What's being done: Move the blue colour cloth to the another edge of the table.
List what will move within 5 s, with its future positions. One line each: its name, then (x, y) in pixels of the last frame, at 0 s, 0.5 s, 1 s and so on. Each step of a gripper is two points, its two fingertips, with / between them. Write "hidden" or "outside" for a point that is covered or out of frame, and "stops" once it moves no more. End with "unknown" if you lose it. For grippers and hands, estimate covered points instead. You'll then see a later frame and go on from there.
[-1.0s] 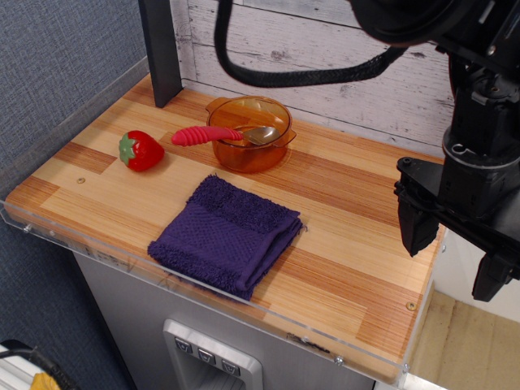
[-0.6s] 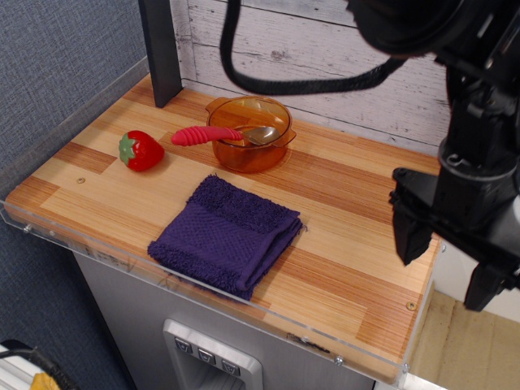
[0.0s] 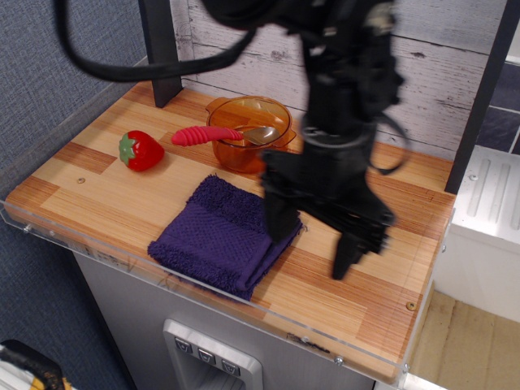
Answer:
dark blue folded cloth: (227, 236) (227, 236) (227, 236) (249, 235) (272, 235) (329, 230) (372, 219) (387, 210) (392, 205) (389, 205) (379, 204)
black robot gripper: (277, 241)/(338, 278) (220, 230)/(247, 247) (193, 245)/(201, 249) (220, 247)/(229, 252) (247, 249)/(256, 254) (303, 245)/(313, 249) (347, 232)/(357, 237) (363, 223)/(373, 228) (368, 218)/(378, 223) (363, 211)/(379, 219) (343, 180)/(393, 202)

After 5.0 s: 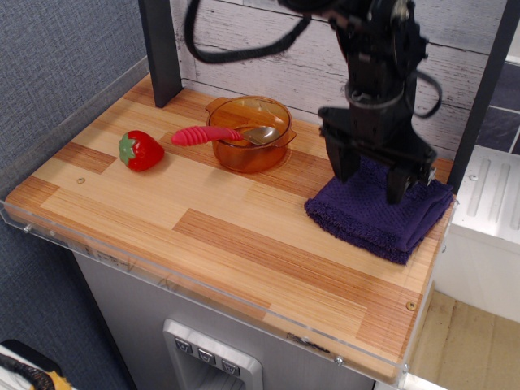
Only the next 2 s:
black robot gripper: (343, 180)/(393, 202) (304, 172)/(360, 197) (187, 156)/(245, 173) (91, 170)/(155, 178) (24, 182)/(88, 186)

